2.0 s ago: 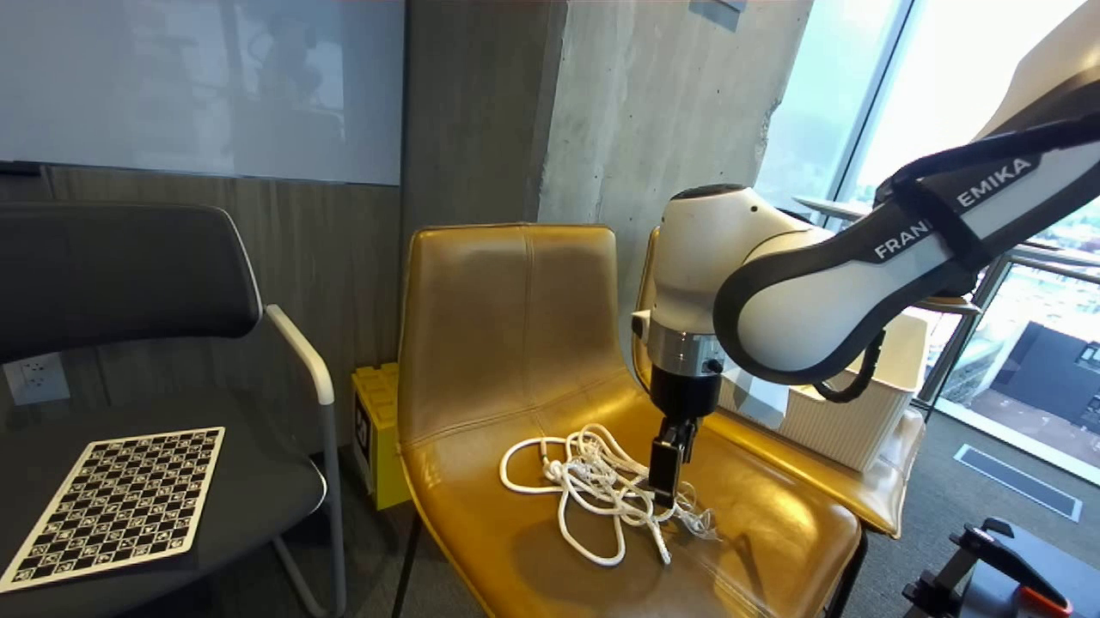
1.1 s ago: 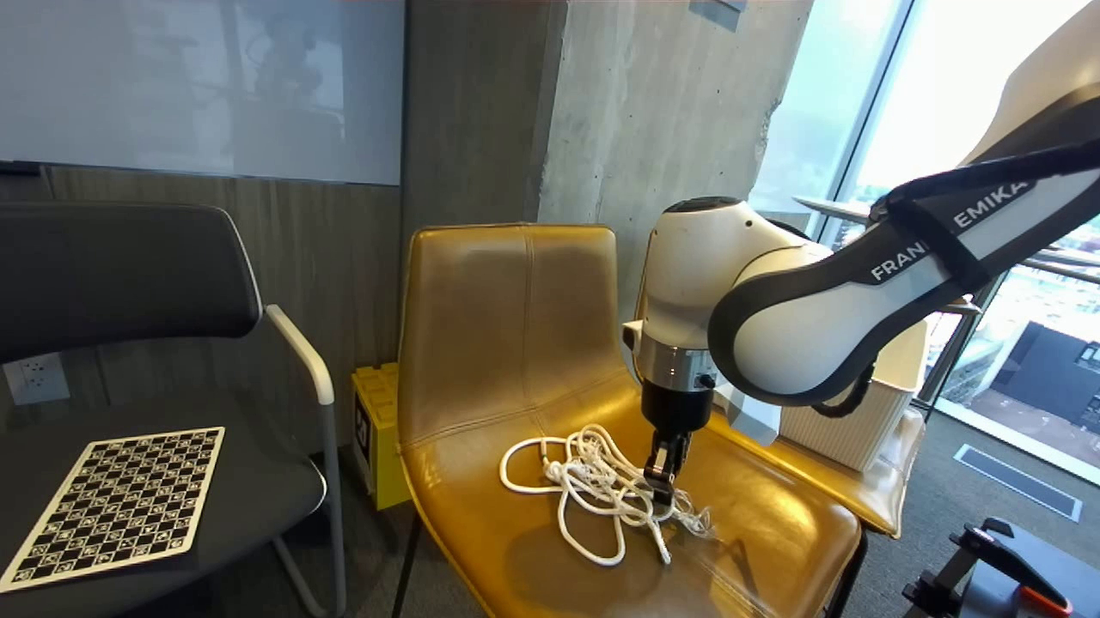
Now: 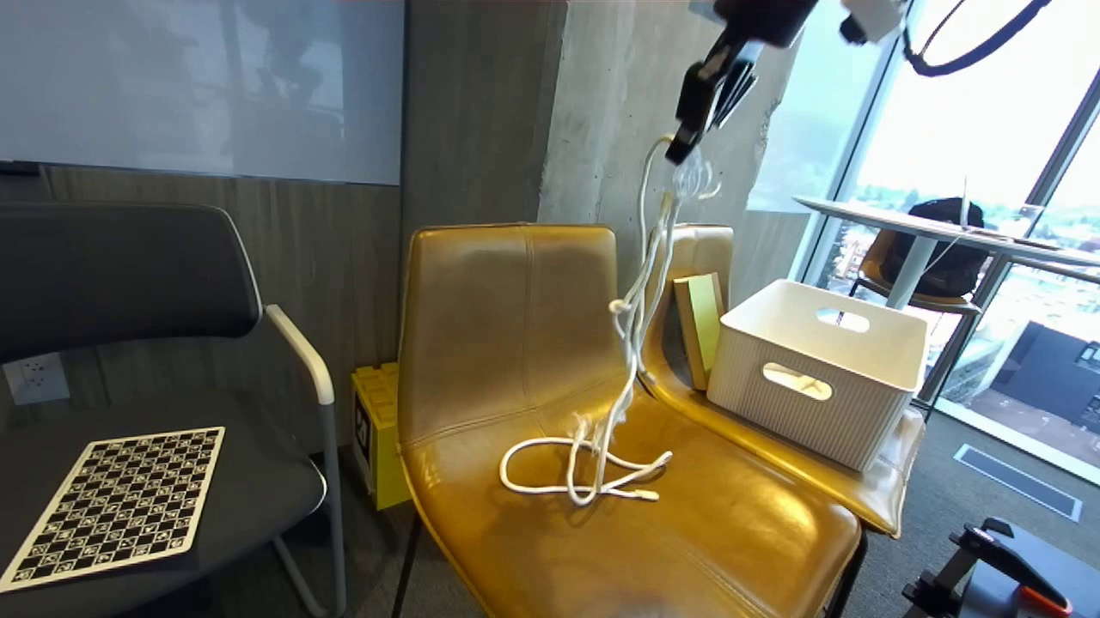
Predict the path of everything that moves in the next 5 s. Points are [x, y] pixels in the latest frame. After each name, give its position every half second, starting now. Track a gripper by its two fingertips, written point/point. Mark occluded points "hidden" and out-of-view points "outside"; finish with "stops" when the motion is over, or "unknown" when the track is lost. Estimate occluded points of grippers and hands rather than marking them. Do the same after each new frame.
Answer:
white rope with two frayed ends: [648, 287] [704, 134] [715, 101] [718, 162] [712, 208] [699, 289] [672, 444] [665, 486] stops
long knotted white rope: [612, 385] [641, 317] [648, 299] [651, 333] [646, 353] [635, 389] [610, 460] [603, 479] stops
short frayed white rope: [608, 407] [655, 342] [657, 355] [644, 404] [635, 425] [623, 444] [606, 462] stops
gripper: [678, 155]/[677, 156] outside outside [768, 3]/[766, 3] [765, 36]/[764, 36] [735, 141]/[734, 142] [732, 211]/[721, 220] [740, 239]/[716, 263] [734, 323]/[715, 358] [725, 380]/[706, 416] [714, 425]/[695, 464]

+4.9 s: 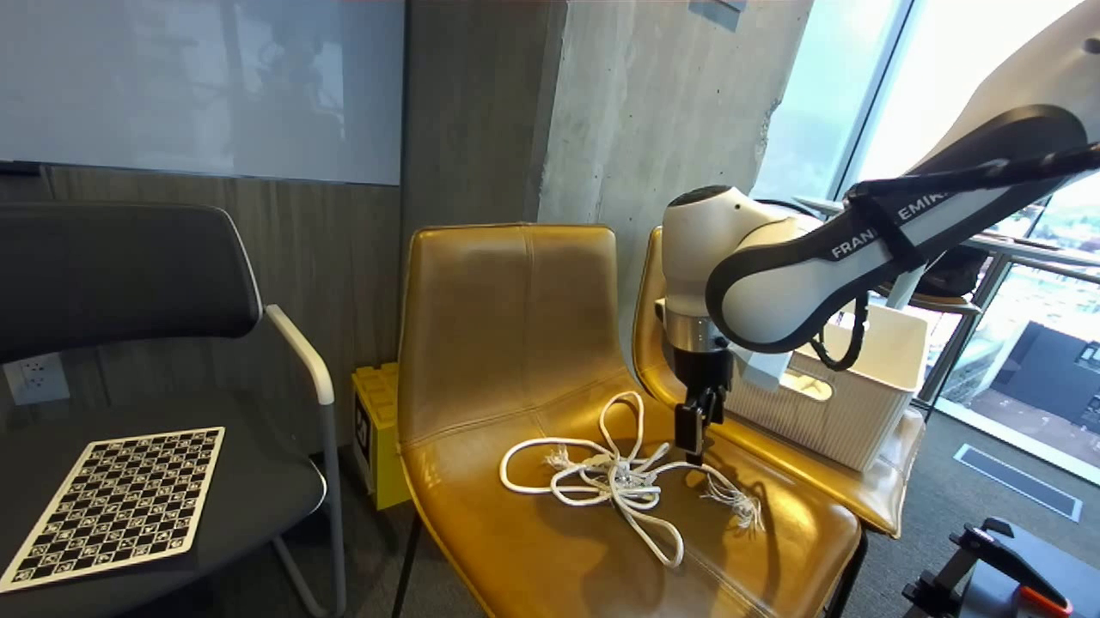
white rope with two frayed ends: [665, 486] [665, 479] [665, 473] [660, 447] [652, 372] [670, 256] [724, 130] [856, 72] [869, 133] [876, 196] [858, 285]
gripper: [715, 420]/[696, 459] [707, 437]/[692, 468] [698, 446]/[693, 454] [686, 427]/[684, 431] [662, 293]/[659, 296] [702, 93]/[698, 95] outside outside outside [932, 112]/[928, 112] [913, 148]/[904, 150]

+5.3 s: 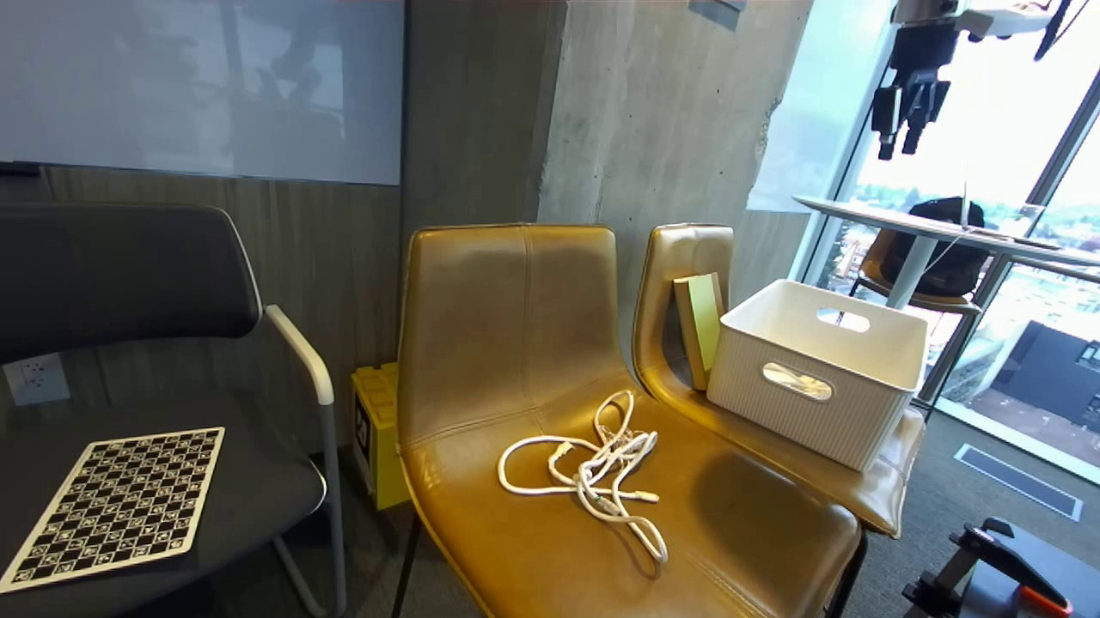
gripper: [908, 152]/[886, 158] [864, 152]/[835, 162] [794, 201]/[776, 216] [767, 272]/[756, 296] [756, 324]/[750, 354] [724, 348]/[714, 377] [708, 389]/[701, 424] [696, 420]/[689, 460] [682, 480]/[675, 531] [659, 503]/[649, 562] [646, 525]/[640, 560]

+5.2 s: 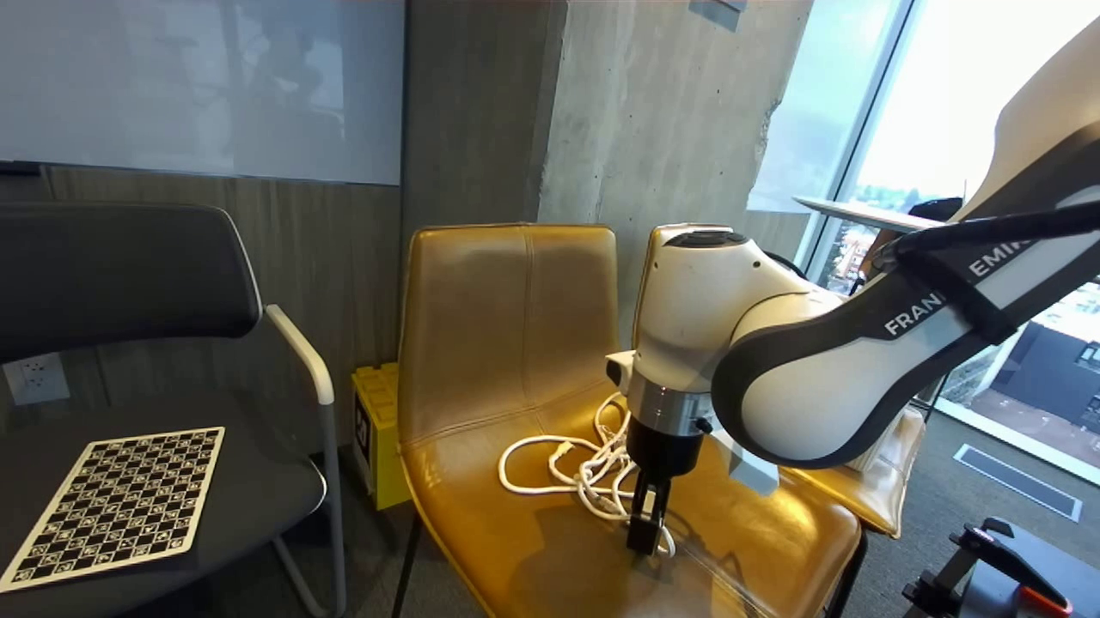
long knotted white rope: [589, 474] [590, 445] [591, 416] [645, 337] [707, 250] [761, 180] [783, 176] [805, 173] [851, 169] [950, 164] [913, 157]
short frayed white rope: [619, 457] [608, 457] [598, 457] [605, 482] [614, 511] [622, 535] [623, 542] [623, 549] stops
gripper: [644, 528]/[640, 549] [641, 518]/[641, 520] [621, 364]/[619, 366] [653, 136]/[652, 136] outside outside outside outside outside outside outside

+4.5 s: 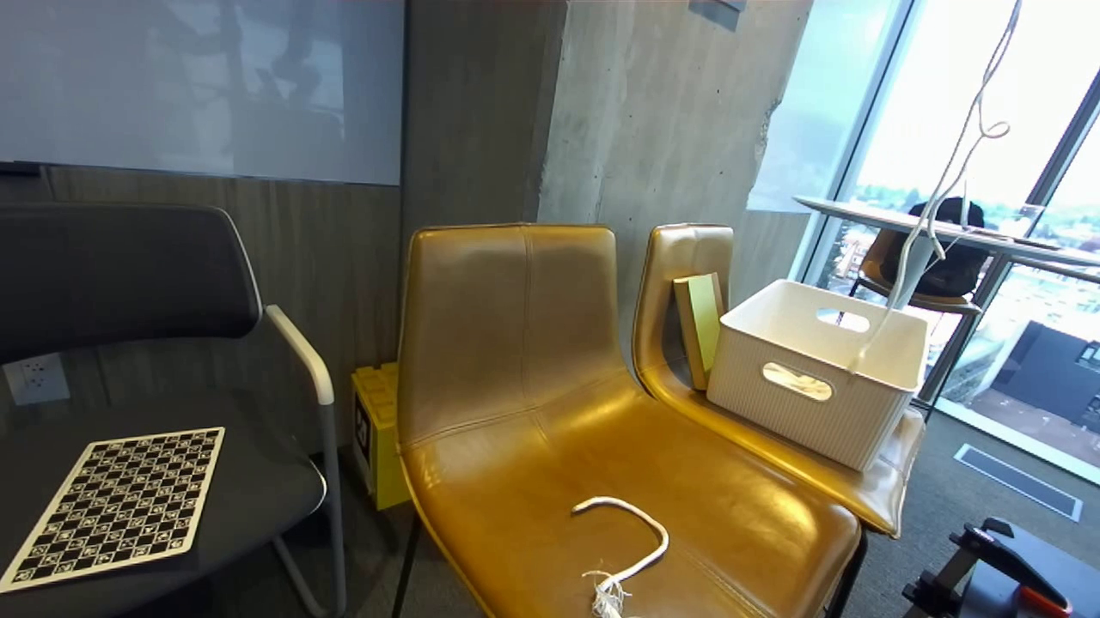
long knotted white rope: [952, 165] [916, 157] [881, 185] [848, 267] [816, 348] [803, 381] stops
gripper: outside outside outside [946, 72]/[944, 72] [939, 157]/[932, 156] [927, 135]/[923, 124] [829, 145]/[831, 137] [830, 172]/[810, 178] [856, 193]/[834, 208] [848, 220]/[835, 236] [833, 256]/[841, 268]

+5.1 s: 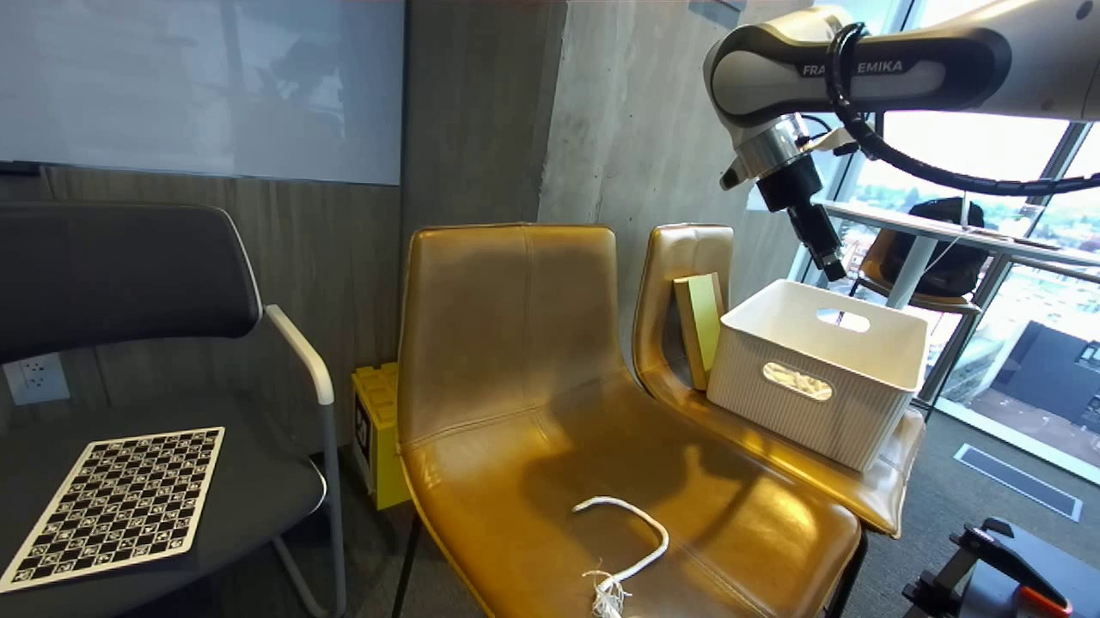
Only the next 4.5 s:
gripper: [828, 266]/[839, 277] [755, 289]/[770, 309] [693, 317]/[708, 344] [691, 317]/[706, 344] [692, 317]/[707, 344] [683, 322]/[709, 346] [677, 342]/[719, 355] [656, 367]/[705, 376] [645, 437]/[696, 446] [626, 464]/[675, 480]

